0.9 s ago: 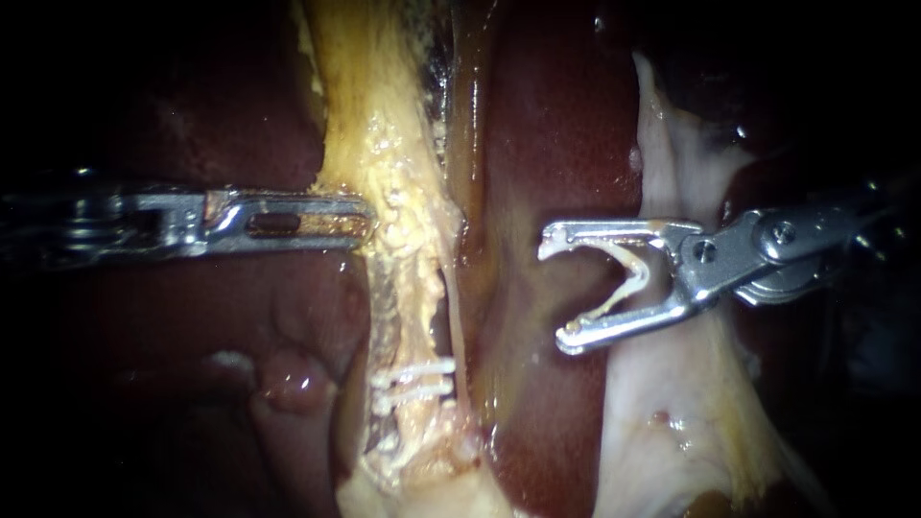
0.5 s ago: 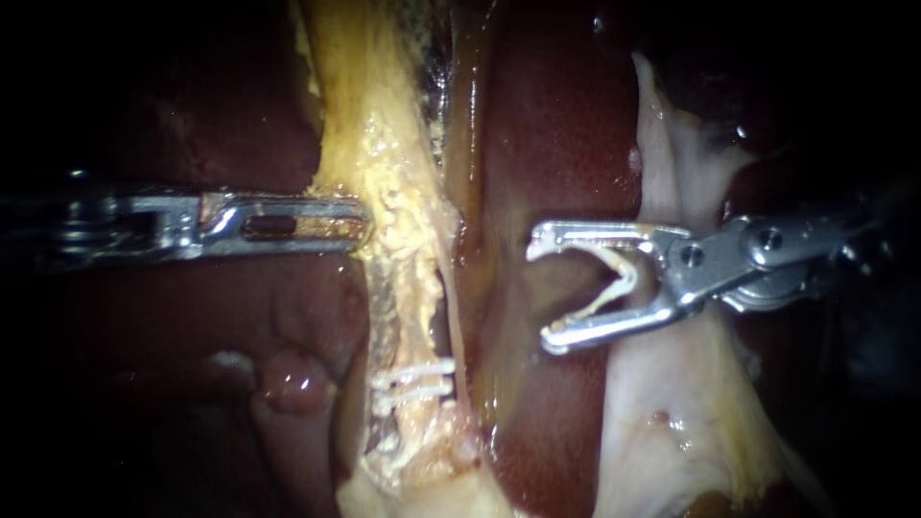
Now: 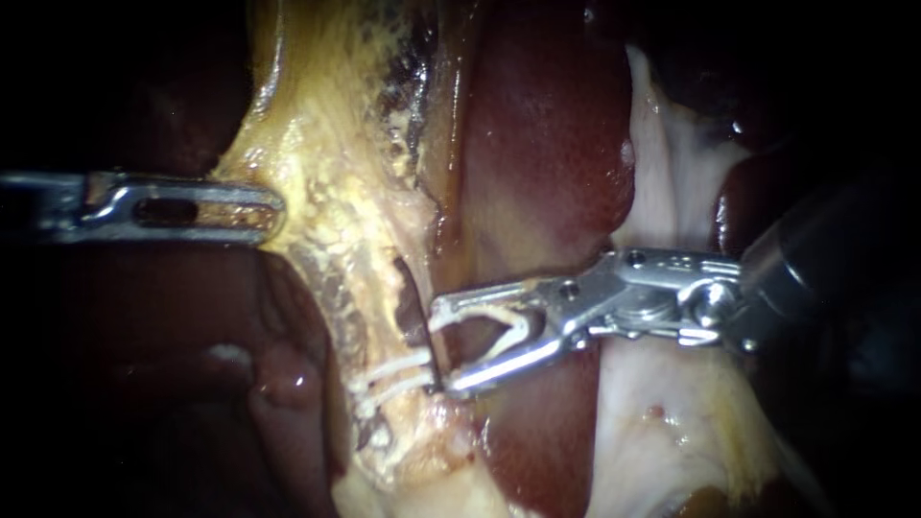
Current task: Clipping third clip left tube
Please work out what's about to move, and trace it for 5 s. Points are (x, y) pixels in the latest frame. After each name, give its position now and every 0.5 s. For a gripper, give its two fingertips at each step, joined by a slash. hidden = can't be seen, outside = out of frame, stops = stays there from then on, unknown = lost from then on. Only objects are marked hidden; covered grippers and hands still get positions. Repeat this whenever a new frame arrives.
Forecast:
white surgical clip: (485, 338) (445, 331) (430, 321) (401, 329) (405, 338) (401, 340) (416, 322) (415, 337) (415, 352) (414, 350) (411, 311)
left gripper: (282, 211)/(276, 222) (279, 206)/(273, 216) (279, 191)/(273, 201) (279, 186)/(273, 196) (279, 185)/(273, 195) (276, 182)/(270, 193) stops
right gripper: (433, 308)/(448, 388) (396, 305)/(414, 377) (389, 295)/(397, 363) (368, 305)/(360, 378) (370, 315)/(368, 387) (368, 317)/(362, 390) (384, 306)/(379, 370) (384, 319)/(382, 386) (383, 332)/(385, 401) (382, 331)/(381, 400) (386, 293)/(372, 359)

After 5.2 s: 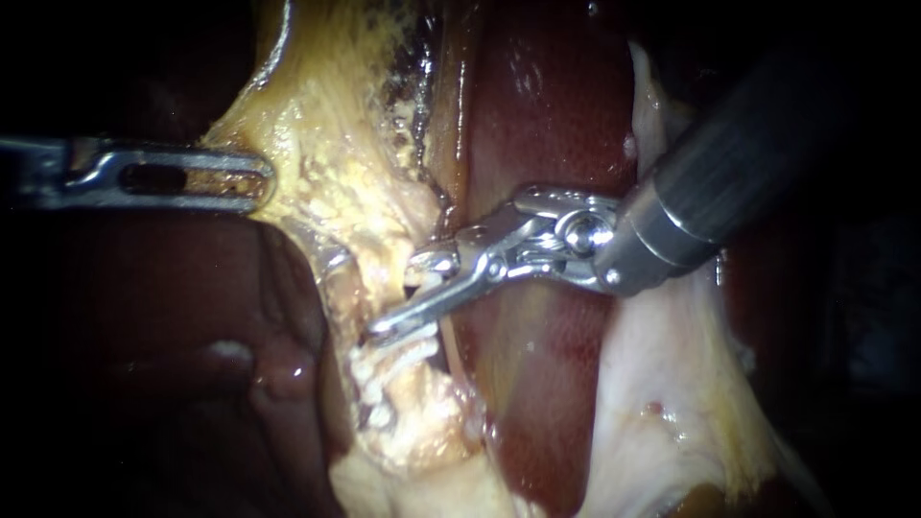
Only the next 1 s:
white surgical clip: (410, 289) (394, 279) (380, 283)
right gripper: (389, 270)/(368, 334) (376, 268)/(351, 318) (351, 283)/(333, 311)

